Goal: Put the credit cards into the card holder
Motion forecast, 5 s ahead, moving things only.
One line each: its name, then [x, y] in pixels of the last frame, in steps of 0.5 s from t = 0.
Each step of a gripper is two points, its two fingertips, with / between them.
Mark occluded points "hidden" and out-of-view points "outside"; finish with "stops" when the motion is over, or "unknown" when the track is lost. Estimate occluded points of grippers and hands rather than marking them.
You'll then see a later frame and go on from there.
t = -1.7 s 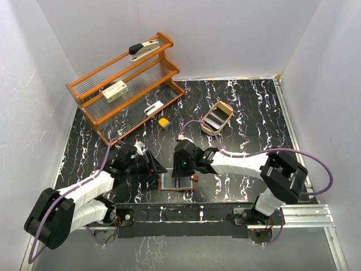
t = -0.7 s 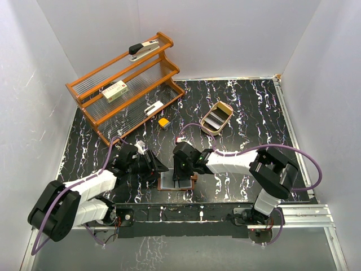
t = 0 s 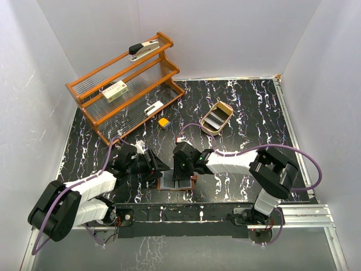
brown card holder: [177, 181] [175, 180] [176, 181] [181, 182] [188, 183] [192, 183] [193, 184] [183, 185] [178, 184] stops
robot's left gripper: [163, 174]/[169, 168] [164, 172]/[170, 166] [166, 173]/[172, 166] [171, 174]/[176, 168] [177, 178]/[183, 172] [185, 175]/[192, 170] [194, 180]/[201, 175] [193, 179]/[200, 175] [170, 166]/[178, 161] [157, 176]/[167, 172] [160, 182]/[167, 179]
robot's right gripper: [173, 178]/[175, 178] [172, 178]/[175, 178] [174, 178]/[179, 178] [179, 178]/[182, 178] [187, 171]/[192, 171] [205, 175]/[214, 176] [206, 180]/[213, 181] [194, 175]/[200, 176] [196, 167]/[205, 167] [200, 137]/[212, 135] [218, 118]/[229, 114]

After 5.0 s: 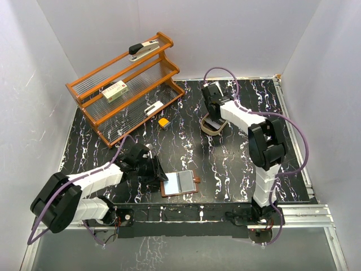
gold card with black stripe: hidden hidden hidden hidden hidden hidden hidden hidden hidden [203, 135] [193, 153]
robot's right gripper: [220, 117]/[231, 112] [223, 109]/[232, 103] [227, 109]/[234, 105] [228, 108]/[232, 106] [228, 107]/[231, 105] [227, 107]/[229, 106] [227, 108]/[229, 107] [226, 110]/[228, 109] [227, 108]/[228, 107] [205, 138]/[206, 138] [191, 154]/[193, 154]

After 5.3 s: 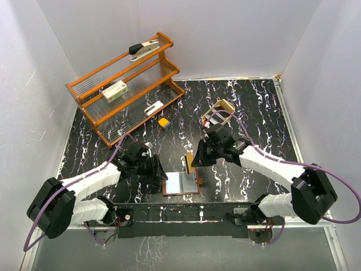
gold card with black stripe: [190, 163] [187, 172] [187, 179] [186, 181] [185, 182] [185, 182] [185, 183] [184, 183] [183, 182] stops
robot's left gripper: [159, 181]/[167, 178] [160, 185]/[164, 183] [163, 183]/[163, 183] stops
robot's right gripper: [192, 165]/[193, 165] [189, 174]/[190, 174] [189, 180]/[191, 180] [190, 182]/[191, 183] [188, 183]/[189, 183] [189, 185]/[190, 185] [189, 185]/[190, 185] [188, 184]/[189, 184] [186, 184]/[188, 185] [183, 183]/[187, 184] [179, 182]/[187, 183]

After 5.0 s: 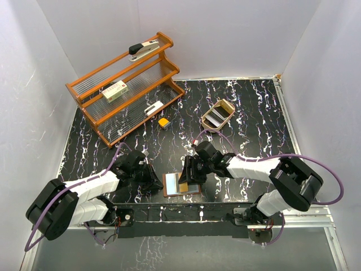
robot's left gripper: [162, 186]/[163, 185] [162, 186]/[163, 185] [162, 186]/[163, 186] [162, 186]/[163, 186] [162, 186]/[163, 186] [162, 186]/[163, 186] [161, 186]/[162, 185] [157, 175]/[165, 172] [152, 163]/[169, 161] [149, 166]/[166, 167] [147, 165]/[165, 167]
robot's right gripper: [179, 182]/[187, 183] [180, 179]/[189, 180] [178, 182]/[186, 182] [173, 184]/[180, 184] [172, 184]/[179, 184] [171, 184]/[179, 184] [171, 180]/[180, 178] [180, 144]/[192, 141] [204, 118]/[215, 114] [221, 107]/[231, 102] [227, 106]/[235, 101]

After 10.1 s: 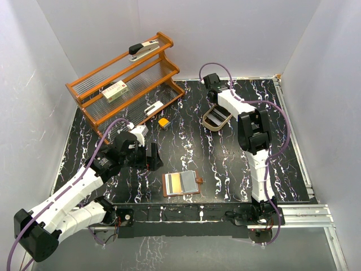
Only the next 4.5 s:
orange credit card: hidden hidden hidden hidden hidden [185, 139] [182, 145] [178, 153] [173, 167] [173, 178]
robot's left gripper: [145, 161]/[163, 164] [145, 162]/[163, 164] [145, 161]/[163, 164] [142, 159]/[161, 161] [158, 160]/[168, 158] [175, 143]/[177, 140] [181, 139]/[181, 138] [175, 147]/[175, 147] [169, 162]/[170, 162] [171, 174]/[172, 173]
robot's right gripper: [229, 104]/[232, 102] [230, 103]/[233, 101] [228, 103]/[229, 102] [224, 108]/[225, 108] [202, 129]/[203, 129] [190, 140]/[190, 140] [189, 145]/[189, 145] [191, 150]/[194, 151] [198, 161]/[204, 162] [196, 173]/[204, 173]

